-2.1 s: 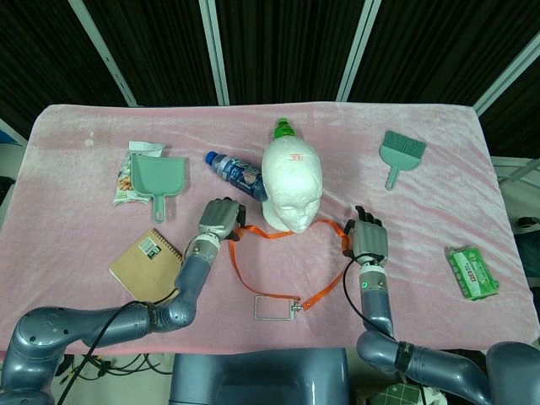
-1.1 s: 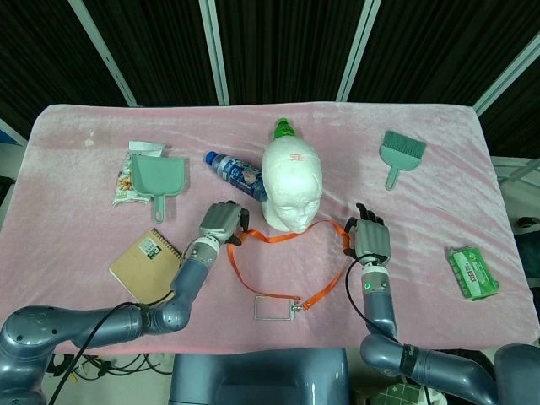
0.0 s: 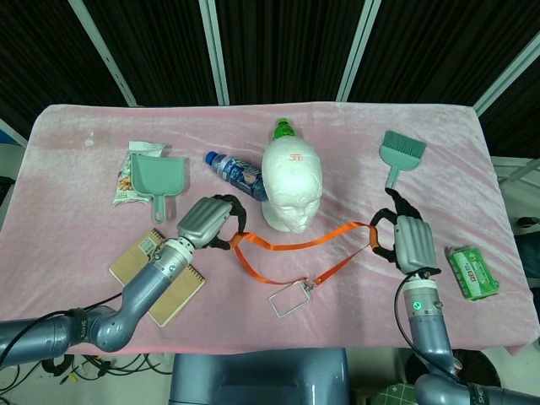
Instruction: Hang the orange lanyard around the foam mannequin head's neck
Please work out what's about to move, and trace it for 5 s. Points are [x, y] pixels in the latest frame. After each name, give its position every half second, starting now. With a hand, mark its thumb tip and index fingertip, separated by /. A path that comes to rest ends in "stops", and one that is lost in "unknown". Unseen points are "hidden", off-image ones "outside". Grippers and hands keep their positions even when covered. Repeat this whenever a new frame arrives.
orange lanyard with badge holder: [297, 263] [308, 228] [303, 213] [301, 203] [300, 192] [298, 181] [296, 175] [292, 174] [295, 188] [298, 196] [299, 196]
left robot hand: [240, 235]/[240, 232] [244, 207]/[245, 202] [234, 181]/[234, 176] [235, 166]/[235, 161] [234, 156]/[234, 151] [233, 145]/[233, 139] [231, 143]/[229, 137] [224, 147]/[220, 141] [237, 169]/[225, 132] [233, 167]/[223, 125] [207, 180]/[205, 132]
right robot hand: [373, 228]/[372, 224] [375, 199]/[374, 196] [372, 186]/[370, 183] [367, 169]/[365, 165] [364, 156]/[362, 152] [360, 135]/[359, 132] [359, 127]/[358, 123] [355, 131]/[354, 127] [344, 149]/[345, 123] [352, 157]/[362, 113] [415, 165]/[425, 124]

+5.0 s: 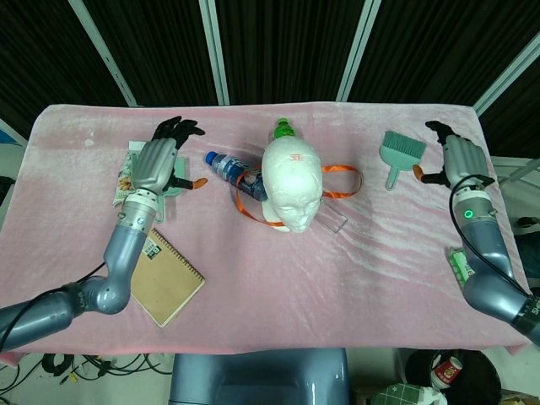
left robot hand: [207, 180]/[205, 132] [139, 220]/[138, 166] [101, 262]/[101, 211] [84, 284]/[83, 234] [80, 286]/[76, 237] [79, 285]/[75, 236] [78, 284]/[74, 235] [77, 283]/[72, 235] stops
right robot hand: [415, 165]/[425, 124] [453, 201]/[452, 170] [417, 228]/[411, 202] [386, 236]/[379, 214] [368, 239]/[360, 221] [354, 239]/[346, 224] [345, 239]/[338, 227] [342, 239]/[335, 229] [341, 239]/[334, 234] [343, 242]/[336, 239] [344, 248]/[337, 246]

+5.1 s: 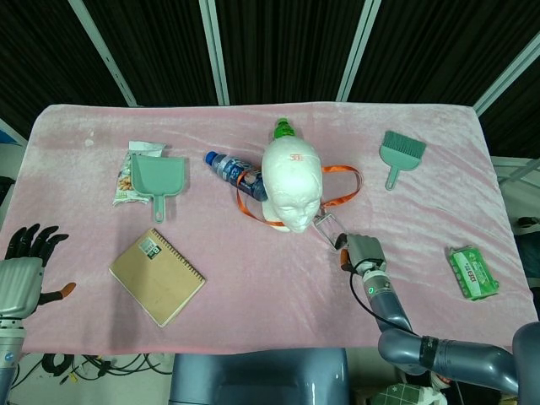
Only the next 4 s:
orange lanyard with badge holder: [300, 202] [301, 205] [302, 209] [303, 213] [303, 218] [303, 222] [303, 228] stops
right robot hand: [344, 250]/[337, 247] [348, 257]/[340, 255] [347, 267]/[339, 264] [341, 276]/[333, 275] [334, 286]/[325, 284] [331, 294]/[322, 293] [328, 305]/[319, 303] [329, 305]/[318, 291] [377, 283]/[372, 253]

